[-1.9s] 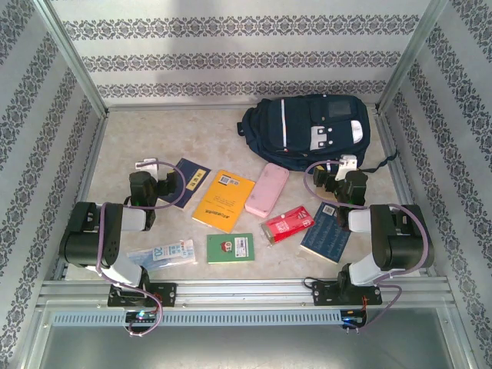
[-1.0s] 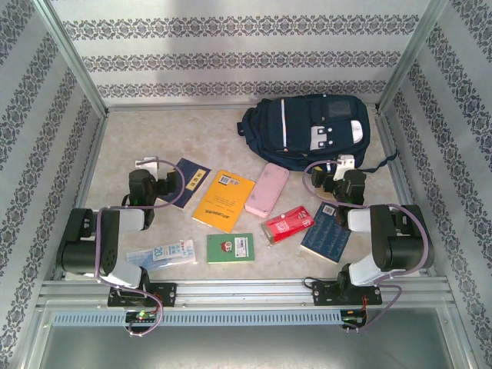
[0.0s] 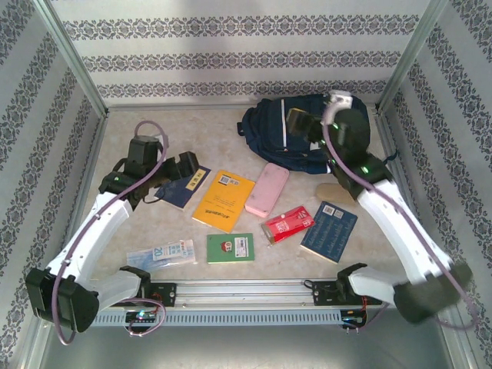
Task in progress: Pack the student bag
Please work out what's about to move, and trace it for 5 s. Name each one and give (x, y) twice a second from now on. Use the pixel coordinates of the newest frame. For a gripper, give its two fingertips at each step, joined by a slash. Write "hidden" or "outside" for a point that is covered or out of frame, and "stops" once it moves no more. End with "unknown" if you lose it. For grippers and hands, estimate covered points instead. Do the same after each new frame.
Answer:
navy backpack: (306, 132) (305, 133) (304, 133) (301, 121) (271, 120) (258, 150) (259, 158) (260, 156) (261, 153) (263, 147) (257, 141)
robot's left gripper: (169, 169)/(195, 161) (170, 177)/(194, 169) (173, 176)/(193, 170) (173, 174)/(193, 168) (168, 174)/(188, 166) (152, 154)/(177, 141) (189, 178)/(204, 160) (208, 161)/(210, 155) (212, 141)/(212, 140) (217, 137)/(217, 136) (219, 149)/(220, 148)
robot's right gripper: (295, 112)/(325, 115) (274, 122)/(291, 123) (275, 126)/(282, 128) (282, 111)/(283, 111) (284, 81)/(284, 81) (250, 126)/(250, 125) (262, 141)/(262, 141) (261, 141)/(261, 141) (288, 136)/(288, 136) (286, 190)/(287, 191) (289, 147)/(294, 149)

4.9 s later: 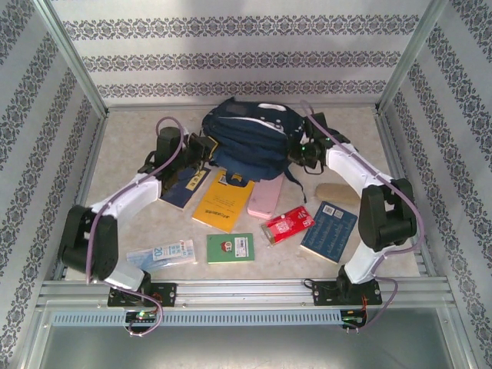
navy backpack: (255, 140) (264, 143) (272, 146) (273, 144) (274, 139) (275, 137) (273, 139) (271, 140) (271, 140) (270, 142) (265, 147)
robot's left gripper: (217, 145)/(217, 144) (235, 160)/(235, 159) (246, 166)/(247, 165) (248, 167)/(249, 166) (250, 171)/(255, 165) (234, 158)/(246, 158) (233, 160)/(241, 163) (233, 164)/(237, 165) (237, 165)/(237, 165) (247, 174)/(247, 175) (262, 188)/(262, 188)
robot's right gripper: (288, 157)/(290, 158) (303, 146)/(316, 153) (286, 172)/(297, 192) (270, 167)/(277, 190) (282, 168)/(283, 170) (296, 155)/(297, 156) (298, 156)/(299, 157) (296, 155)/(297, 156) (296, 153)/(297, 154) (295, 157)/(296, 158) (290, 166)/(291, 166)

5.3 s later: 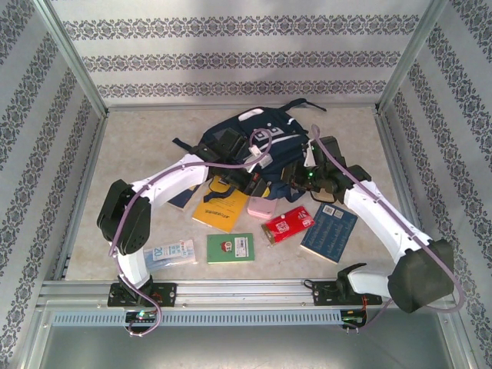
navy backpack: (261, 150) (259, 157) (262, 161) (262, 161) (262, 161) (262, 161) (263, 161) (261, 159) (255, 157) (250, 152) (249, 154)
robot's left gripper: (267, 194)/(268, 194) (263, 205)/(263, 205) (275, 218)/(282, 223) (239, 191)/(249, 193) (227, 195)/(237, 192) (224, 199)/(235, 193) (231, 203)/(238, 195) (236, 186)/(236, 186) (218, 166)/(218, 166) (197, 174)/(206, 161) (207, 192)/(215, 181)
robot's right gripper: (284, 175)/(290, 178) (285, 181)/(290, 184) (294, 189)/(301, 193) (276, 211)/(286, 210) (272, 214)/(282, 211) (276, 216)/(277, 216) (272, 215)/(272, 215) (273, 213)/(274, 213) (284, 201)/(284, 201) (237, 186)/(237, 186) (228, 193)/(228, 193)

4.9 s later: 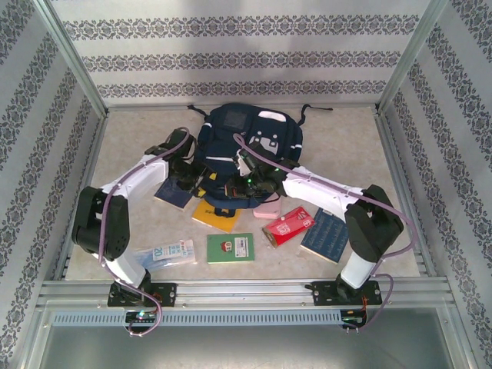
navy backpack: (249, 154) (248, 154) (247, 153) (243, 147) (239, 141) (243, 139) stops
pink pencil case: (267, 191) (267, 191) (267, 191) (267, 191) (267, 191) (277, 190) (281, 189) (281, 189) (287, 190) (292, 180) (281, 171)
robot's left gripper: (206, 191)/(214, 179) (212, 191)/(212, 191) (209, 186)/(209, 186) (200, 163)/(200, 162) (204, 160)/(204, 160) (225, 172)/(225, 172) (230, 166)/(230, 166) (229, 166)/(229, 165) (230, 167)/(230, 167) (230, 175)/(244, 163) (240, 159)/(256, 147)
robot's right gripper: (228, 193)/(228, 193) (233, 198)/(233, 198) (257, 198)/(257, 198) (281, 178)/(282, 178) (284, 155)/(286, 155) (285, 156)/(303, 160) (268, 191)/(295, 192) (268, 200)/(294, 198) (277, 200)/(300, 200) (290, 185)/(314, 187) (274, 186)/(295, 181)

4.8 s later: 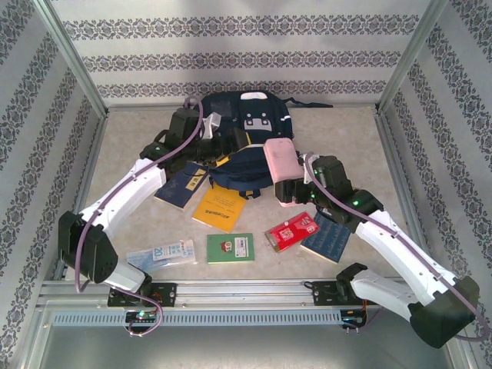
pink pencil case: (284, 171) (276, 170) (268, 170) (265, 156) (263, 142) (266, 138) (300, 139) (308, 154) (306, 161) (306, 165) (312, 170)
robot's left gripper: (232, 156)/(250, 144) (248, 157)/(261, 148) (260, 154)/(264, 150) (251, 142)/(255, 138) (244, 129)/(247, 124) (244, 126)/(247, 119) (231, 112)/(250, 110) (233, 145)/(244, 145) (250, 152)/(255, 153) (252, 156)/(252, 156) (258, 127)/(258, 127)
robot's right gripper: (279, 186)/(302, 182) (269, 187)/(289, 181) (264, 186)/(284, 180) (282, 167)/(303, 171) (277, 155)/(278, 171) (279, 151)/(278, 156) (318, 152)/(318, 158) (321, 167)/(324, 172) (318, 171)/(321, 175) (317, 173)/(321, 177) (323, 180)/(327, 185)

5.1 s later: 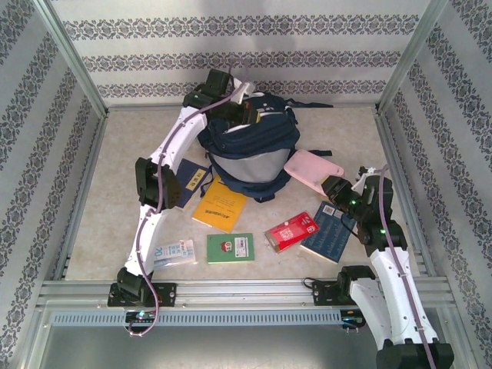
pink pencil case: (314, 172) (299, 166) hidden hidden hidden hidden hidden hidden hidden (257, 133) (258, 134)
robot's left gripper: (258, 119)/(258, 119) (261, 103)/(261, 103) (270, 100)/(270, 100) (262, 92)/(262, 92) (264, 113)/(267, 112) (255, 134)/(270, 140) (259, 146)/(274, 160) (260, 148)/(261, 149) (251, 142)/(251, 142) (250, 140)/(250, 140) (254, 143)/(255, 143)
robot's right gripper: (324, 181)/(328, 185) (308, 170)/(312, 175) (276, 132)/(281, 139) (265, 119)/(278, 133) (274, 133)/(275, 134) (270, 136)/(270, 136) (270, 136)/(270, 136) (269, 137)/(269, 138) (273, 138)/(278, 145) (297, 194)/(308, 203) (292, 229)/(300, 241)

